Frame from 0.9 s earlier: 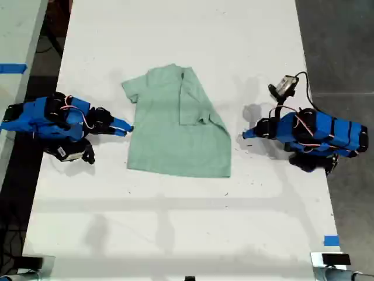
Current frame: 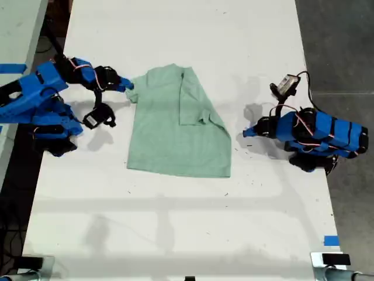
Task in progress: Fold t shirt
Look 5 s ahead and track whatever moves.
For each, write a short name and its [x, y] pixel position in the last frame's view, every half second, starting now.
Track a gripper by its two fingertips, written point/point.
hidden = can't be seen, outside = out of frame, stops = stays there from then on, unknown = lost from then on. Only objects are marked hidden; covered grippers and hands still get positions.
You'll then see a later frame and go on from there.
robot's left gripper: [131, 88]/[135, 87] [130, 77]/[139, 76] [130, 80]/[131, 80] [169, 85]/[169, 85] [170, 77]/[174, 76] [121, 87]/[121, 87] [132, 110]/[132, 110] stops

